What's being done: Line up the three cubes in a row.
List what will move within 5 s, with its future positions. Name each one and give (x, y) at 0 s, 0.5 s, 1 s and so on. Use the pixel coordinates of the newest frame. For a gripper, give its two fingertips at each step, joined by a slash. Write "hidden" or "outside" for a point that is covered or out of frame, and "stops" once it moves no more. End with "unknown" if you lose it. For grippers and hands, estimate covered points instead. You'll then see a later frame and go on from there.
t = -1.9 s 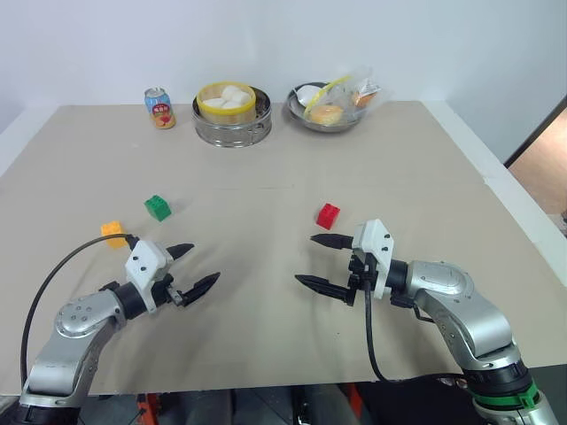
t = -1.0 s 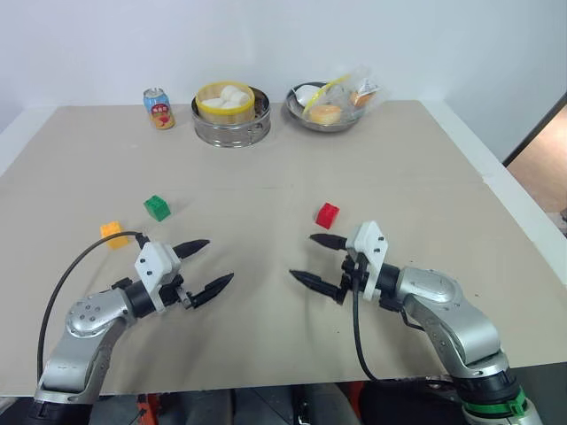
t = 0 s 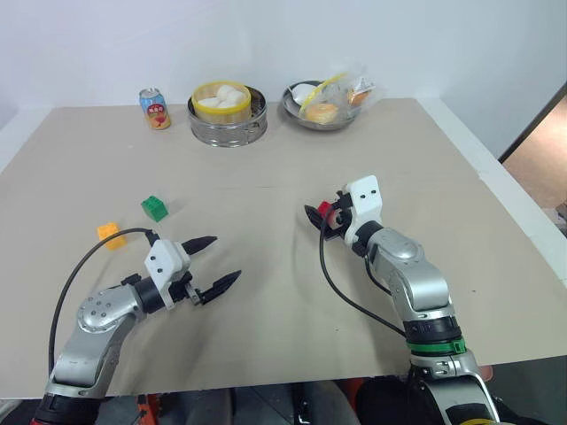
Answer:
red toy cube: (327, 215) (324, 215) (321, 213) (311, 215) (285, 241) (276, 252) (272, 259) (269, 265) (266, 269) stops
left gripper: (218, 237)/(242, 270) (222, 239)/(246, 271) (223, 239)/(247, 273) (216, 242)/(241, 276) (210, 256)/(233, 291) (208, 257)/(232, 292) (212, 256)/(235, 293) (220, 258)/(241, 299) (225, 259)/(245, 302) (146, 211)/(184, 227) (127, 195)/(165, 211)
right gripper: (337, 192)/(304, 205) (337, 200)/(304, 212) (333, 206)/(308, 214) (319, 208)/(299, 218) (289, 231)/(273, 248) (279, 241)/(265, 261) (275, 247)/(261, 270) (272, 251)/(257, 280) (272, 251)/(257, 286) (271, 218)/(256, 259) (262, 211)/(249, 250)

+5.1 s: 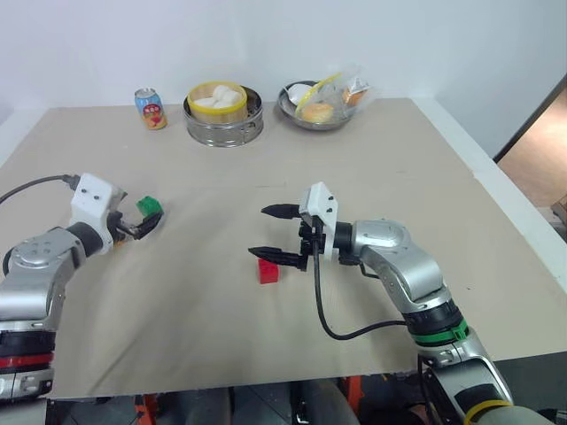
green toy cube: (152, 209) (152, 209) (149, 209) (171, 231) (198, 258) (214, 273) (221, 277) (216, 276) stops
left gripper: (127, 193)/(163, 211) (134, 189)/(164, 208) (131, 189)/(157, 210) (160, 214)/(180, 235) (198, 245)/(209, 266) (217, 259)/(223, 282) (225, 264)/(230, 286) (198, 250)/(209, 274) (170, 233)/(188, 258) (113, 211)/(148, 228) (55, 215)/(105, 211)
right gripper: (260, 211)/(247, 249) (257, 208)/(243, 246) (259, 207)/(243, 244) (265, 207)/(249, 245) (271, 207)/(255, 245) (268, 215)/(255, 256) (261, 228)/(253, 273) (262, 229)/(254, 274) (261, 230)/(254, 275) (262, 229)/(255, 274) (263, 226)/(256, 269)

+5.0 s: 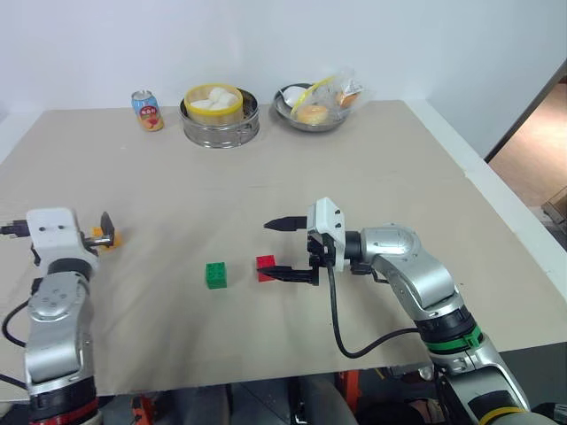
yellow toy cube: (109, 236) (109, 236) (105, 236) (96, 229) (158, 263) (150, 279) (152, 282) (157, 279) (157, 288) stops
left gripper: (55, 215)/(105, 211) (74, 219)/(118, 213) (91, 225)/(120, 221) (84, 220)/(108, 217) (173, 251)/(181, 267) (168, 267)/(171, 287) (170, 270)/(172, 289) (175, 268)/(176, 287) (177, 265)/(178, 302) (168, 237)/(180, 275) (149, 221)/(179, 248)
right gripper: (263, 226)/(256, 269) (265, 225)/(258, 268) (266, 225)/(259, 267) (266, 223)/(258, 266) (268, 218)/(260, 260) (271, 222)/(263, 266) (273, 223)/(265, 266) (275, 223)/(268, 266) (275, 223)/(268, 266) (277, 221)/(269, 265) (300, 219)/(288, 261)

